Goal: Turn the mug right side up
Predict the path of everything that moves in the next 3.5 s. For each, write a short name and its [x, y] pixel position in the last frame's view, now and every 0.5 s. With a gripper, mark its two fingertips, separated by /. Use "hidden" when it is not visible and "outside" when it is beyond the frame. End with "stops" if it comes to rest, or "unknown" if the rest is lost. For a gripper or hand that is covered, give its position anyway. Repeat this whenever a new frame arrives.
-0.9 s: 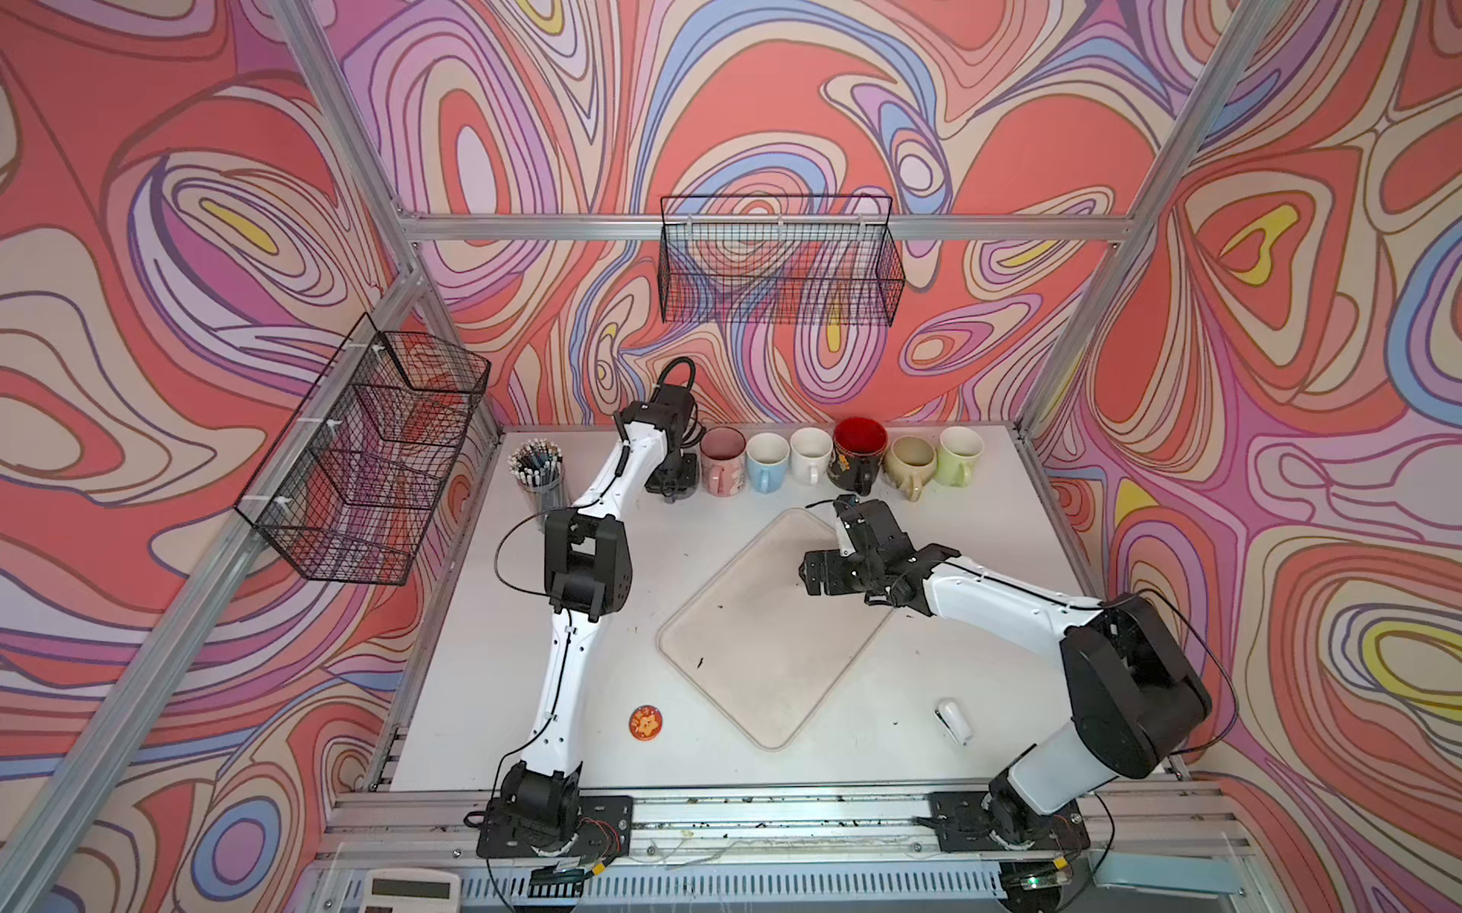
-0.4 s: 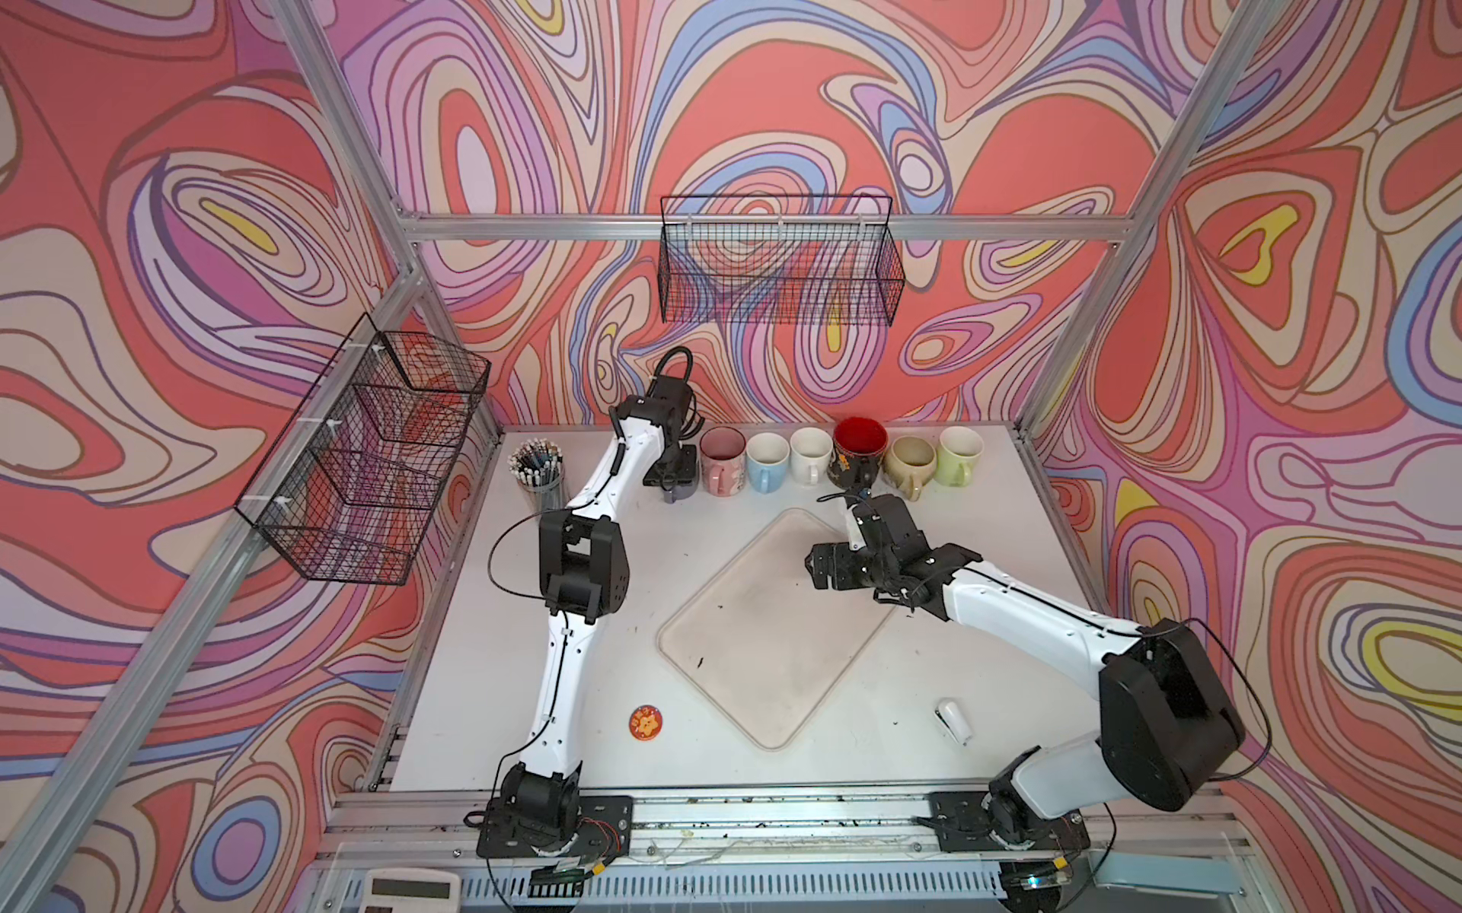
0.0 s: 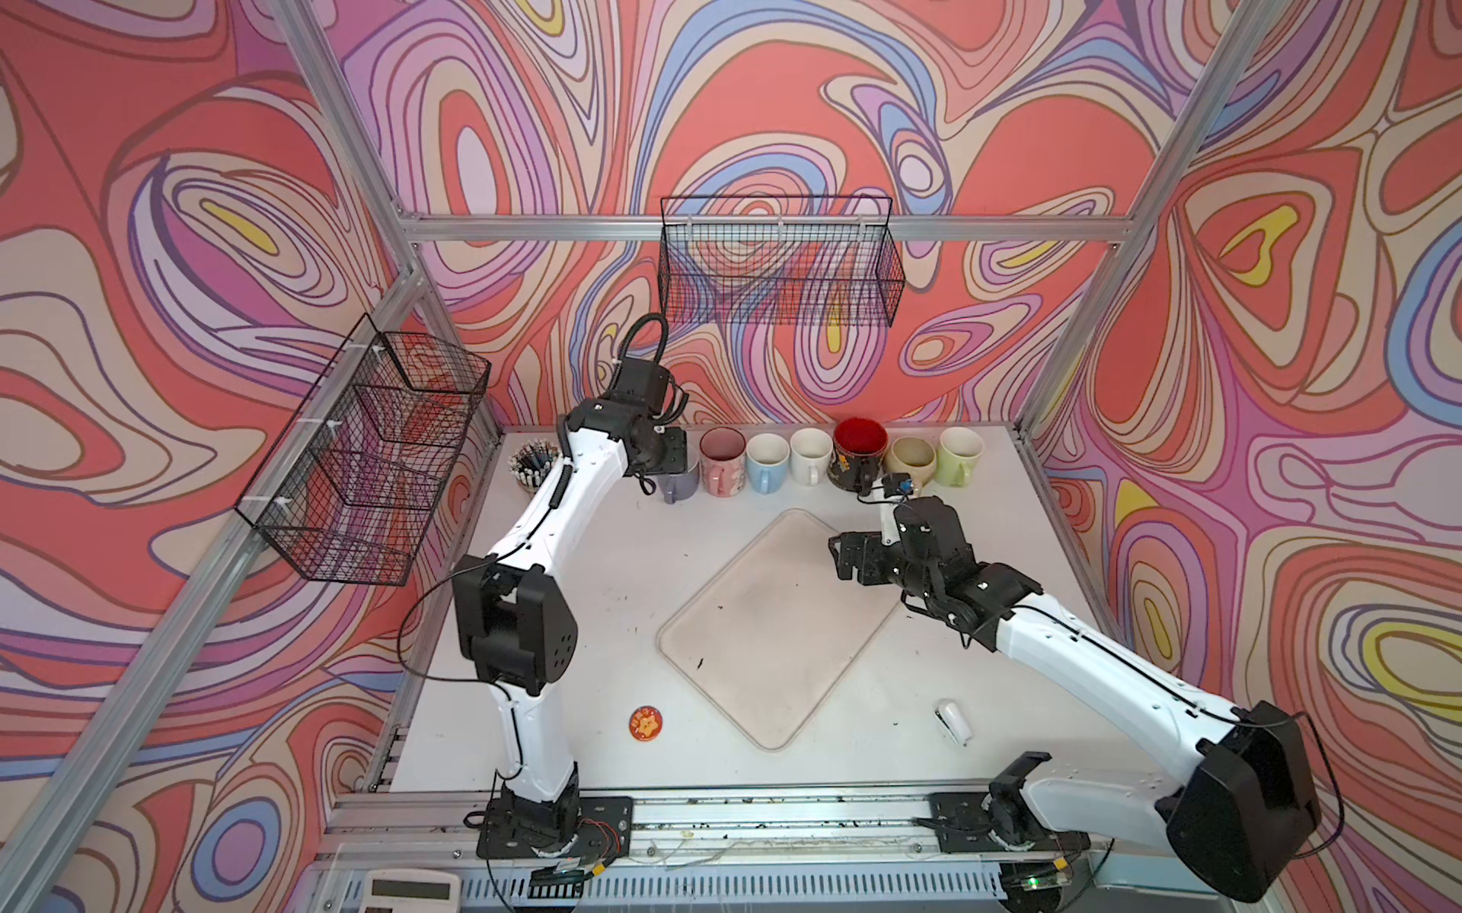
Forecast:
robot's left gripper: [646, 461]/[682, 460] [593, 543]/[647, 534] [547, 559]/[608, 546] [532, 539]/[590, 529] [534, 540]/[591, 531] [549, 574]/[605, 567] [551, 549]/[608, 543] [551, 552]/[608, 546]
robot's right gripper: [830, 542]/[881, 539] [881, 559]/[938, 565] [897, 544]/[955, 550] [942, 511]/[999, 524] [950, 520]/[1004, 536] [955, 544]/[1010, 561] [927, 534]/[981, 540] [930, 522]/[981, 529]

